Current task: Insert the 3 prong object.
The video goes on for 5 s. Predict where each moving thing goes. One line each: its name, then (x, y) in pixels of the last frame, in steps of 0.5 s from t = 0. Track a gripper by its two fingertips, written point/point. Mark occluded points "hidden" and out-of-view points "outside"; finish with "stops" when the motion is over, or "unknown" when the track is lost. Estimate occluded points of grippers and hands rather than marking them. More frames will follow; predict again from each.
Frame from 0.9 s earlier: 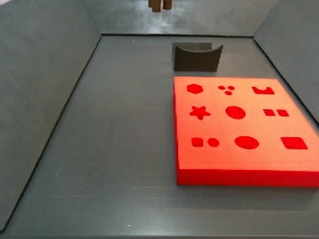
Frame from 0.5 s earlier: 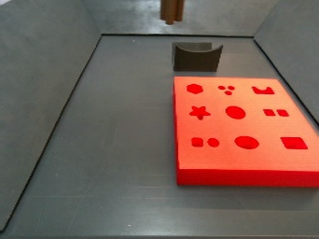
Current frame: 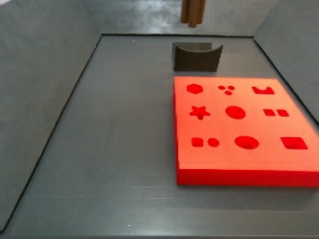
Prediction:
brown three-prong peg: (192, 11) (211, 14) (230, 17) (246, 21) (250, 30) (254, 39) (258, 46) (255, 47) (244, 49) (240, 53) (237, 63)
robot gripper: outside outside outside (236, 19)/(263, 14) (240, 29)/(267, 25) (244, 39)/(271, 36) (248, 47)/(274, 46) (246, 48)/(272, 46) (237, 53)/(260, 48) (231, 56)/(255, 51) (228, 67)/(251, 62)

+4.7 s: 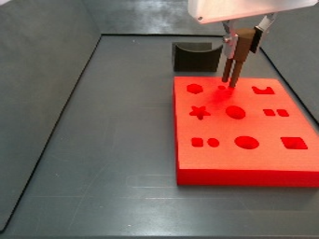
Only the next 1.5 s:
brown three-prong peg: (239, 54) (237, 68) (235, 80) (235, 82)
robot gripper: (230, 58)/(253, 52) (227, 73)/(249, 68) (224, 86)/(246, 82) (223, 88)/(245, 87)

